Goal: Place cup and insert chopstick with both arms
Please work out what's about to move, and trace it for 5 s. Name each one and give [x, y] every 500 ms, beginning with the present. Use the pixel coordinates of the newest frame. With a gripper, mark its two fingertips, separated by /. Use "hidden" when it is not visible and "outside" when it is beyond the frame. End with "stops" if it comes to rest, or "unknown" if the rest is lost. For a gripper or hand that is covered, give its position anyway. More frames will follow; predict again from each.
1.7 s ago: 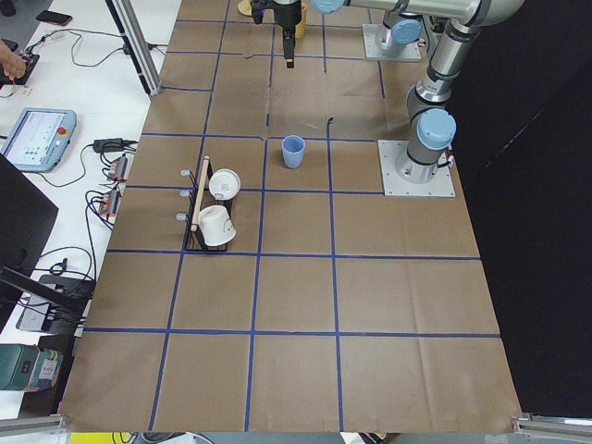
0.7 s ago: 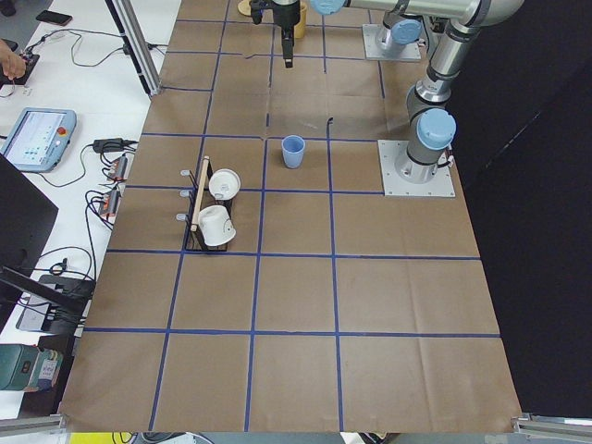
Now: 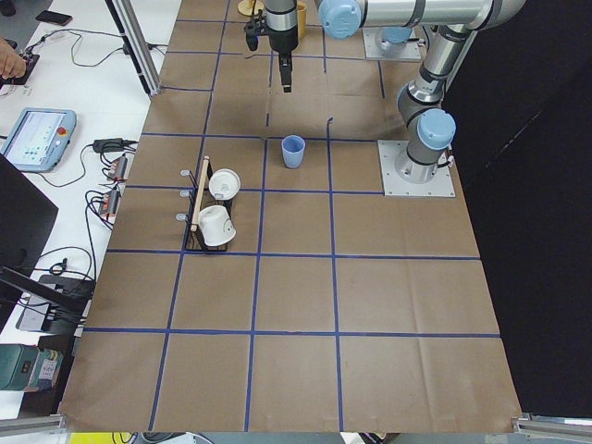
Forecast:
light blue cup: [293, 152] [293, 152] [293, 152] [293, 152] [293, 152] [293, 152] [293, 153] [293, 154] [289, 143] [286, 130] [284, 111]
right gripper: [287, 92]/[287, 85] [287, 115]/[287, 107] [288, 137]/[288, 128] [291, 155]/[291, 147] [292, 158]/[292, 151] [294, 162]/[294, 155] [294, 162]/[294, 156] [293, 160]/[293, 156] [290, 148]/[290, 145] [287, 134]/[287, 131] [286, 116]/[286, 112]

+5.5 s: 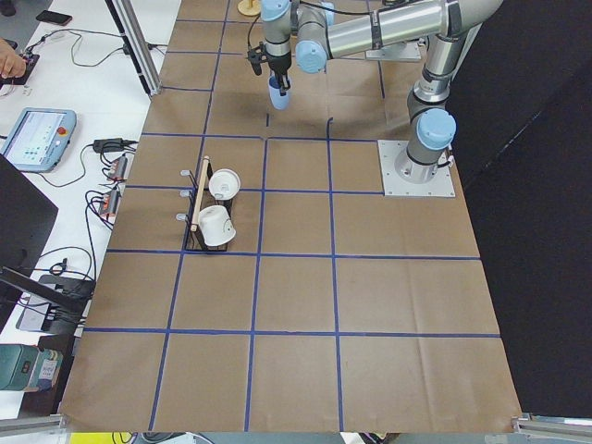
light blue cup: [279, 92] [273, 85] [267, 78] stops
pink chopstick: hidden hidden hidden hidden hidden hidden hidden [268, 33] [269, 44] [270, 54] [269, 59]
right gripper: [283, 95]/[282, 92] [277, 88]/[276, 85] [271, 80]/[270, 77] [272, 78]/[271, 74] [273, 76]/[272, 71] [275, 73]/[274, 68] [283, 65]/[282, 59] [288, 62]/[288, 55] [288, 69]/[288, 63] stops
left gripper: outside outside outside outside outside outside outside [268, 11]/[268, 8] [269, 23]/[269, 20] [270, 30]/[270, 27] [270, 29]/[270, 25]

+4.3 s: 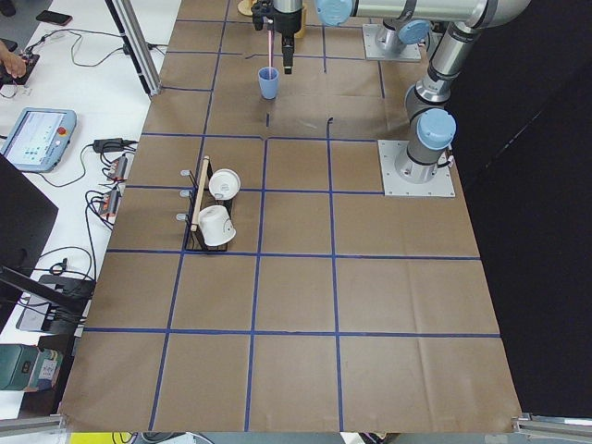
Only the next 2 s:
pink chopstick: [270, 52] [269, 57] [268, 63] stops

